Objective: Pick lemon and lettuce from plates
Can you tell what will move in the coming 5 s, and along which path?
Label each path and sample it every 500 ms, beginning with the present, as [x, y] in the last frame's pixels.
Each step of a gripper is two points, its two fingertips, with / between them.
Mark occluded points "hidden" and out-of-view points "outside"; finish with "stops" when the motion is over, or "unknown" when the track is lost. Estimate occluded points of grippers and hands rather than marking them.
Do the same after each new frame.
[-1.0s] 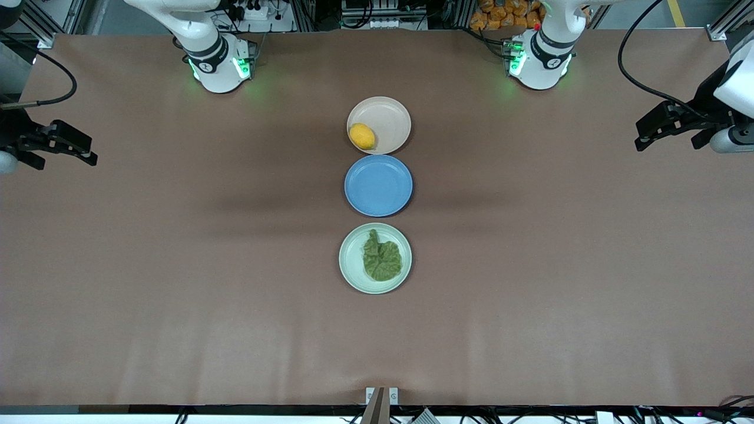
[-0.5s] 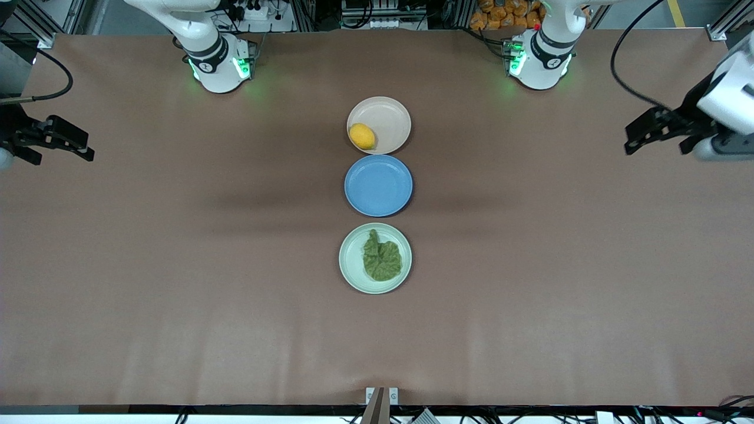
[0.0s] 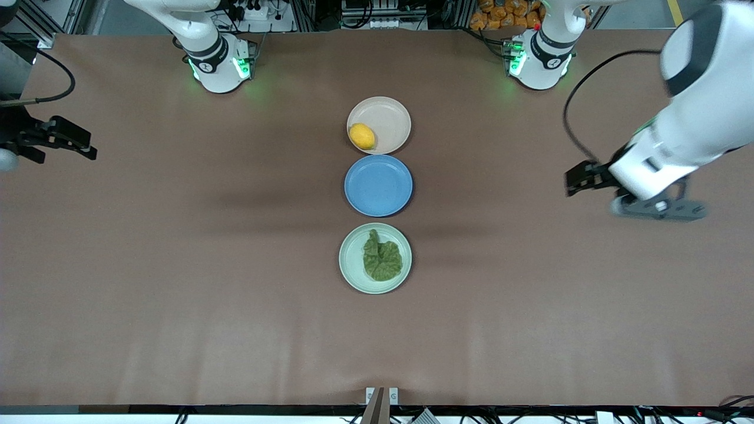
green lettuce leaf: [382, 258] [382, 258] [382, 258] [382, 258] [382, 258] [382, 258] [382, 258] [380, 257] [396, 260] [447, 270] [513, 271]
robot's left gripper: [569, 193]/[614, 197] [479, 227]/[518, 236] [401, 234]/[435, 248] [371, 244]/[400, 263] [362, 244]/[388, 262] [367, 246]/[389, 262] [369, 247]/[390, 260] [375, 252]/[384, 259] [388, 255]/[389, 256] [436, 262]/[437, 263] [521, 271]/[522, 271]
robot's right gripper: [47, 159]/[95, 155] [82, 161]/[125, 156] [126, 164]/[167, 161] [150, 168]/[190, 168] [180, 163]/[218, 165] [200, 157]/[236, 159] [216, 153]/[251, 156] [244, 148]/[277, 150] [270, 144]/[303, 148] [315, 136]/[346, 138] [340, 136]/[369, 137]

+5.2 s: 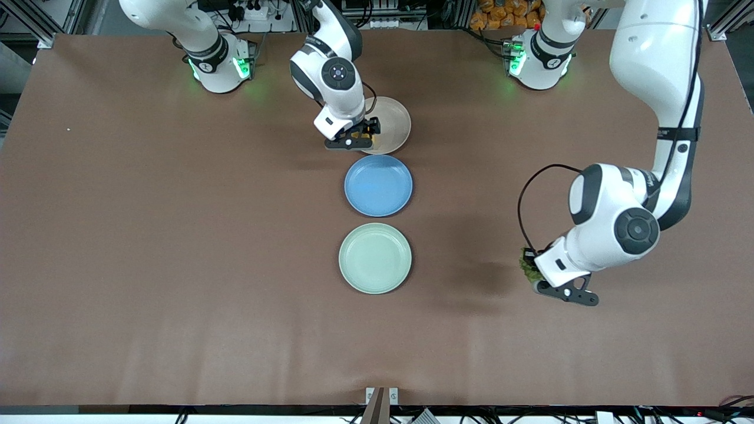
yellow lemon: [363, 137] hidden hidden hidden [336, 165] [269, 196] [205, 215] [189, 224] [182, 231] stops
robot's left gripper: [534, 268]/[534, 268] [552, 271]/[553, 271] [536, 268]/[542, 269] [531, 271]/[559, 274] [565, 264]/[600, 268] [615, 227]/[659, 233] [637, 189]/[684, 193] [635, 183]/[685, 181] [653, 170]/[704, 166] stops
robot's right gripper: [340, 136]/[370, 135] [348, 136]/[377, 135] [350, 139]/[373, 138] [350, 143]/[373, 144] [327, 160]/[351, 164] [256, 194]/[281, 201] [190, 215]/[215, 219] [167, 229]/[192, 231] [159, 235]/[190, 235] [142, 235]/[176, 235] [131, 211]/[167, 208]

